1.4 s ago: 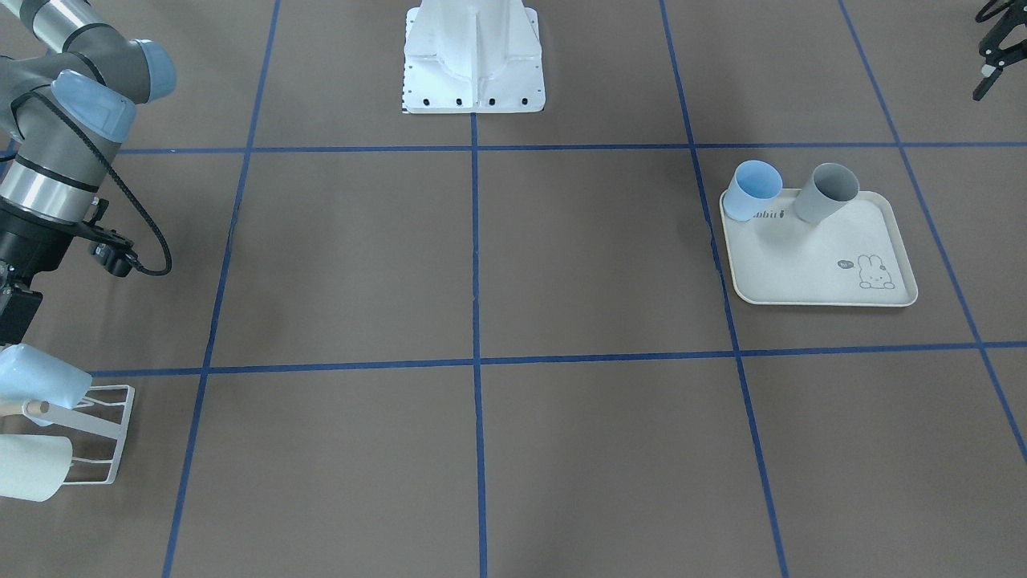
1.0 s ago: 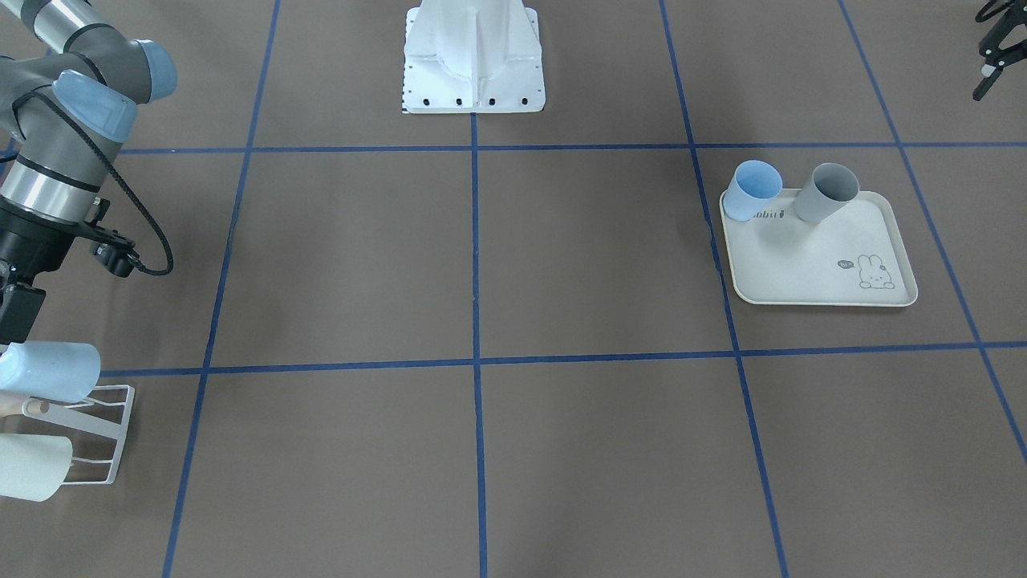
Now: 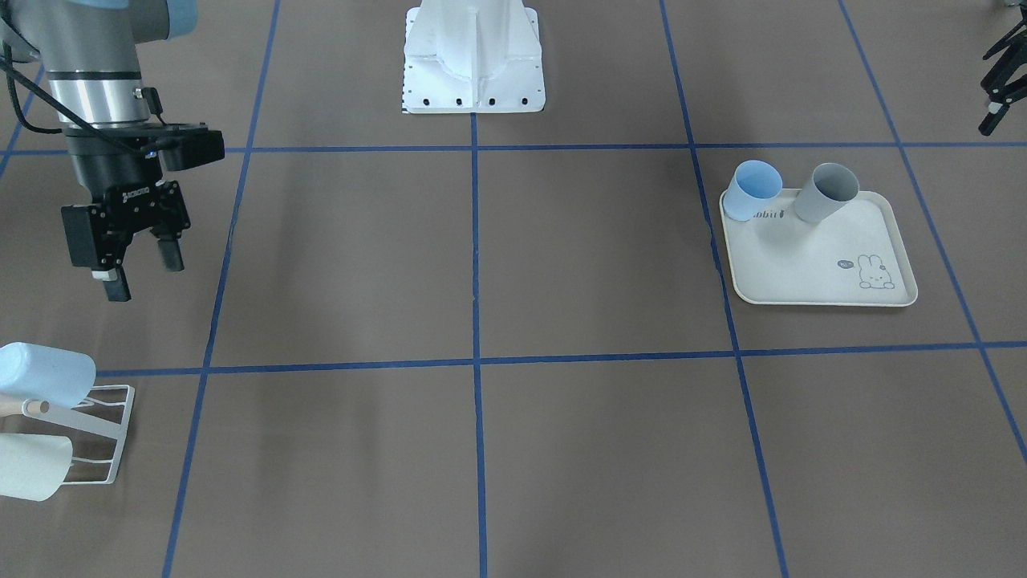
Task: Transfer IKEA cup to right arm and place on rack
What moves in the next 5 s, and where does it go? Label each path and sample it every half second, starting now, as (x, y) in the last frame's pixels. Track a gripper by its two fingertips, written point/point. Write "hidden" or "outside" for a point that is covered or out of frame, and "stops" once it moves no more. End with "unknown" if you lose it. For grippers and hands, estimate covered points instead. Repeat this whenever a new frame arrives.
grey cup: (825, 193) (825, 193) (825, 193) (825, 193) (825, 193) (824, 193) (824, 193) (821, 189) (789, 145) (758, 101) (696, 80)
robot's left gripper: outside/(980, 137) (971, 167)/(906, 150) (906, 175)/(848, 162) (891, 189)/(838, 177) (889, 197)/(845, 187) (868, 197)/(845, 191) (856, 195)/(850, 193) (854, 193)/(853, 192) (873, 171)/(872, 171) (835, 110)/(835, 110) (709, 62)/(708, 61)
robot's right gripper: (187, 264)/(135, 292) (291, 196)/(233, 238) (325, 179)/(273, 223) (337, 175)/(287, 220) (337, 176)/(288, 221) (337, 179)/(288, 223) (337, 179)/(288, 224) (342, 176)/(294, 221) (390, 163)/(351, 212) (439, 132)/(411, 183) (469, 110)/(449, 162)

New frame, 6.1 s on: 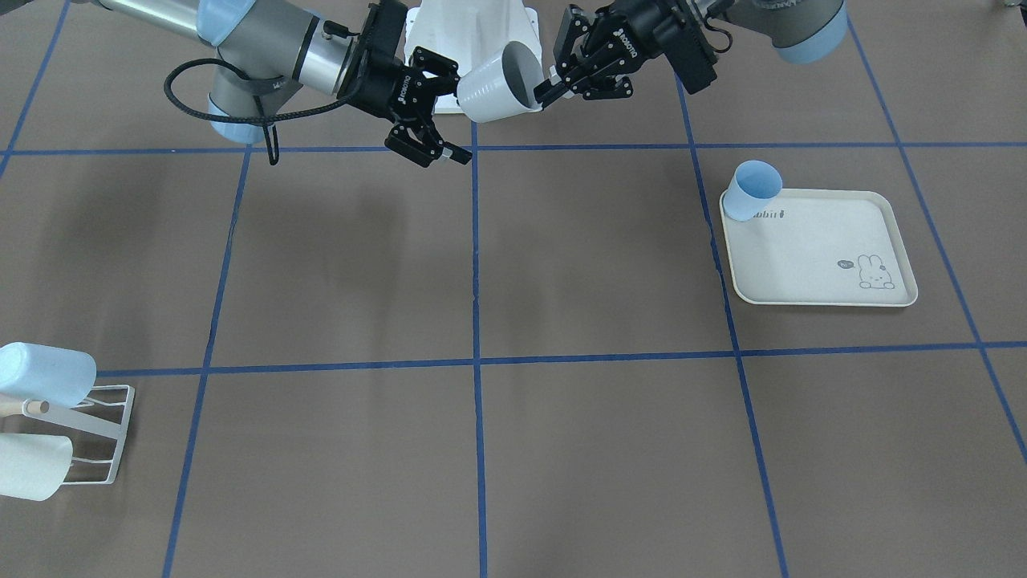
grey cup: (499, 83) (491, 92) (484, 100) (478, 112) (472, 124) (466, 137) hidden hidden hidden hidden hidden
robot's left gripper: (540, 99)/(540, 98) (526, 104)/(526, 104) (520, 114)/(519, 114) (520, 117)/(519, 117) (525, 120)/(518, 113) (591, 146)/(547, 108) (731, 145)/(673, 113) (916, 150)/(845, 123) (993, 148)/(918, 120) stops
robot's right gripper: (480, 104)/(468, 156) (483, 102)/(471, 154) (483, 101)/(471, 153) (485, 104)/(473, 151) (483, 115)/(474, 152) (464, 149)/(451, 186) (381, 225)/(362, 262) (183, 284)/(154, 317) outside outside outside

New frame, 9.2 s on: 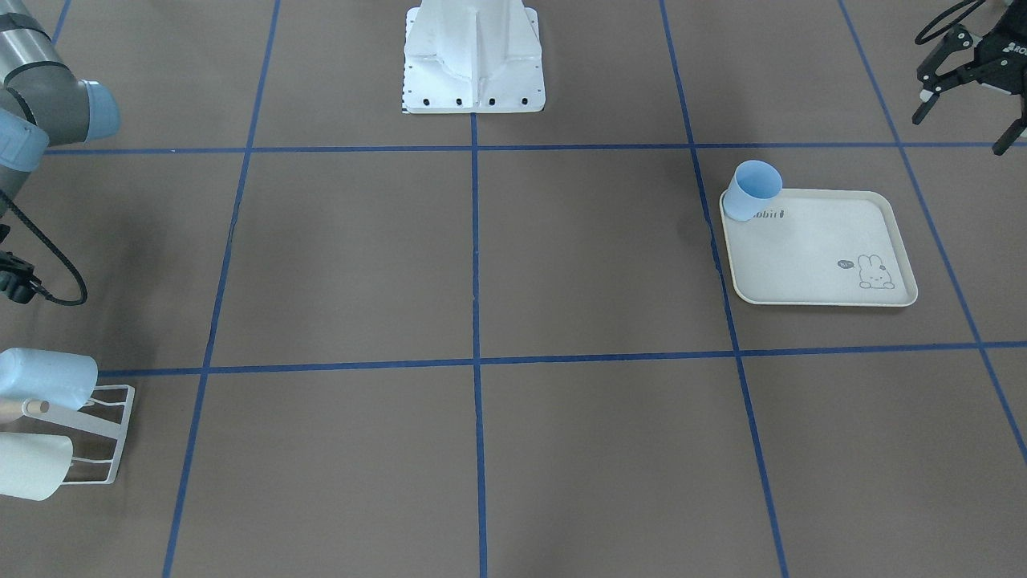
blue cup: (751, 189) (751, 189) (751, 189) (751, 189) (751, 189) (751, 189) (750, 189) (750, 189) (750, 171) (745, 147) (652, 105)
robot's left gripper: (993, 152)/(919, 124) (997, 159)/(923, 136) (947, 176)/(878, 159) (857, 191)/(798, 181) (818, 182)/(764, 174) (804, 180)/(753, 173) (794, 189)/(762, 185) (780, 192)/(772, 190) (779, 188)/(778, 188) (777, 147)/(776, 147) (684, 104)/(684, 104)
robot's right gripper: outside outside (68, 293)/(13, 320) (163, 218)/(89, 253) (190, 197)/(121, 238) (191, 197)/(123, 238) (191, 199)/(123, 240) (191, 198)/(124, 239) (194, 196)/(128, 238) (266, 189)/(214, 234) (373, 177)/(343, 226)

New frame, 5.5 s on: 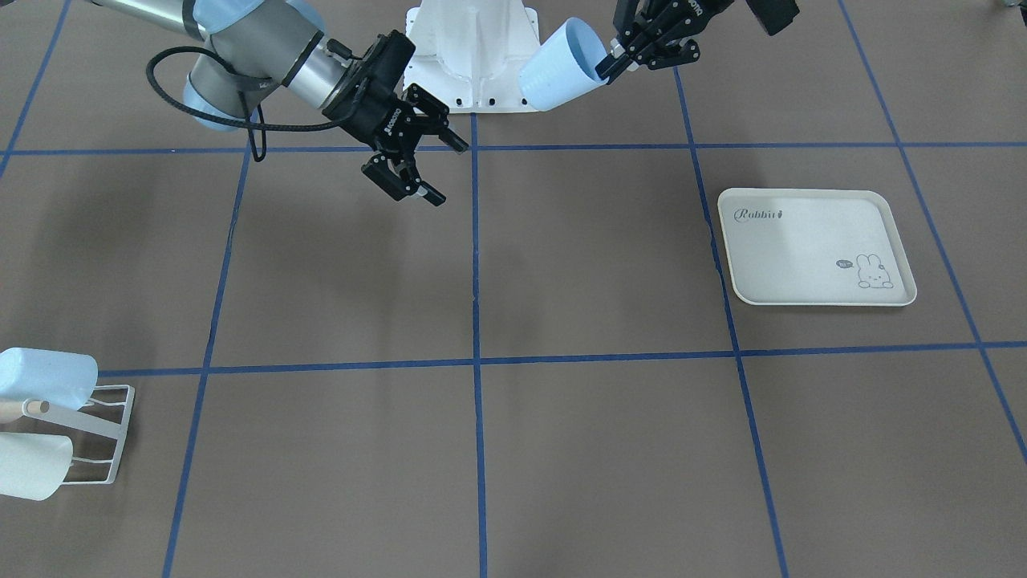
blue cup: (563, 66) (542, 76) (522, 87) (508, 90) (507, 95) (503, 103) (474, 142) (445, 180) hidden hidden hidden
robot's left gripper: (604, 78)/(603, 77) (570, 97)/(569, 96) (556, 105)/(555, 105) (545, 102)/(544, 102) (542, 106)/(541, 105) (542, 106)/(541, 105) (575, 119)/(539, 87) (705, 150)/(651, 118) (890, 163)/(822, 138) (1018, 159)/(942, 134) (1025, 156)/(950, 131)
robot's right gripper: (460, 153)/(439, 200) (490, 126)/(473, 173) (499, 105)/(484, 153) (500, 101)/(485, 149) (501, 100)/(486, 146) (503, 106)/(492, 142) (500, 110)/(489, 145) (471, 160)/(453, 194) (355, 234)/(326, 265) (110, 305)/(65, 340) outside

